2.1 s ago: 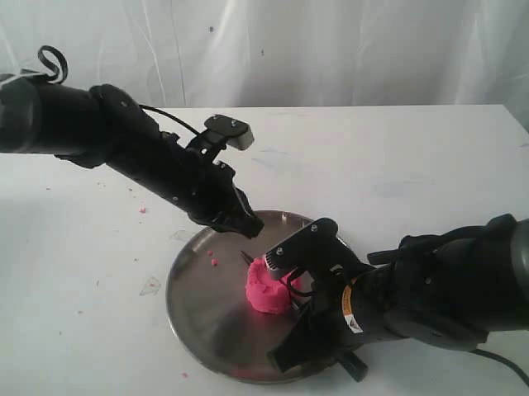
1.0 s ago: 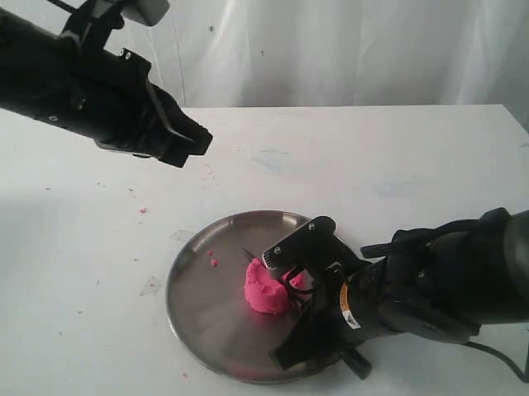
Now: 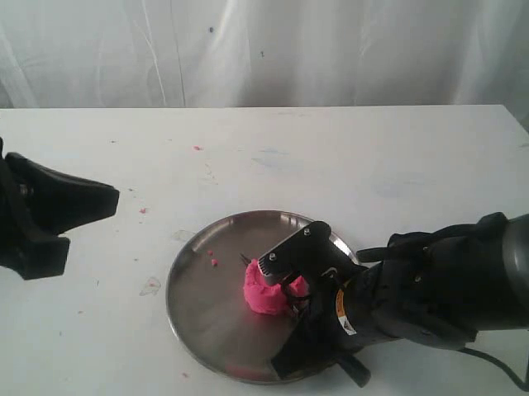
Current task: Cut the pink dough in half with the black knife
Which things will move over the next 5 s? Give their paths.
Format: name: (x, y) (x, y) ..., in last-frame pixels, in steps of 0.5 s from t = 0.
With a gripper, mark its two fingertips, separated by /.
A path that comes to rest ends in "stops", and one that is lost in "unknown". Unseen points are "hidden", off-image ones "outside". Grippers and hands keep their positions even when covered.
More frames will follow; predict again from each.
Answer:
black knife: (308, 323) (308, 323) (307, 325) (306, 327) (308, 327) (321, 318) (325, 303) (339, 287) (358, 283) (376, 280) (367, 283)
pink dough half: (288, 278) (288, 278) (287, 280) (286, 281) (287, 281) (299, 277) (301, 272) stops
robot's left gripper: (114, 197)/(117, 199) (111, 221)/(114, 222) (111, 222)/(114, 223) (111, 223)/(114, 224) (113, 222)/(116, 223) (113, 224)/(116, 225) (115, 228)/(118, 229) (115, 230)/(118, 231) (115, 235)/(118, 236) stops
robot's right gripper: (306, 337)/(316, 329) (309, 338)/(319, 330) (319, 330)/(329, 322) (317, 332)/(328, 325) (305, 345)/(315, 336) (319, 333)/(329, 325) (327, 321)/(337, 312) (329, 275)/(341, 268) (323, 260)/(336, 262) (353, 267)/(362, 275) (371, 289)/(381, 297)

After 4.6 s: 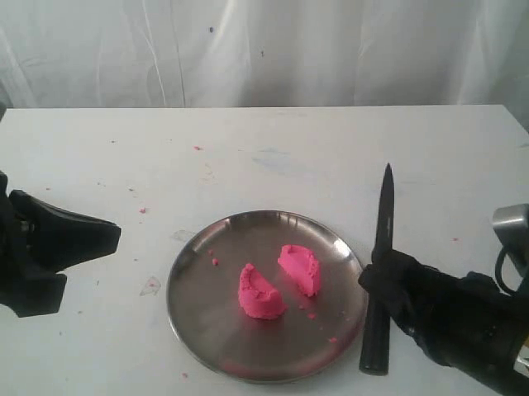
black knife: (380, 279) (363, 285) (345, 292) (337, 299) (329, 299) (328, 303) (329, 305) stops
robot's right gripper: (366, 276)/(375, 284) (363, 286)/(373, 294) (334, 293)/(344, 299) (326, 302)/(338, 308) (322, 303)/(333, 309) (319, 304)/(330, 310) (319, 310)/(332, 317) (315, 310)/(336, 320) (311, 317)/(341, 321) (310, 305)/(339, 304) (317, 285)/(346, 279)

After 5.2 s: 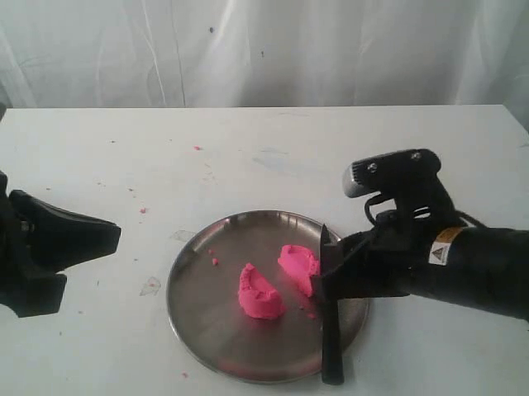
robot's left gripper: (115, 235)/(118, 236) (115, 235)/(118, 236) (115, 235)/(118, 236) (115, 235)/(118, 236) (115, 232)/(118, 234) (115, 231)/(118, 232) (115, 230)/(118, 231) (115, 230)/(118, 231) (90, 211)/(93, 212) outside outside
robot's right gripper: (324, 257)/(353, 246) (455, 216)/(492, 189) (472, 226)/(472, 226) (475, 207)/(476, 207) outside outside outside outside stops

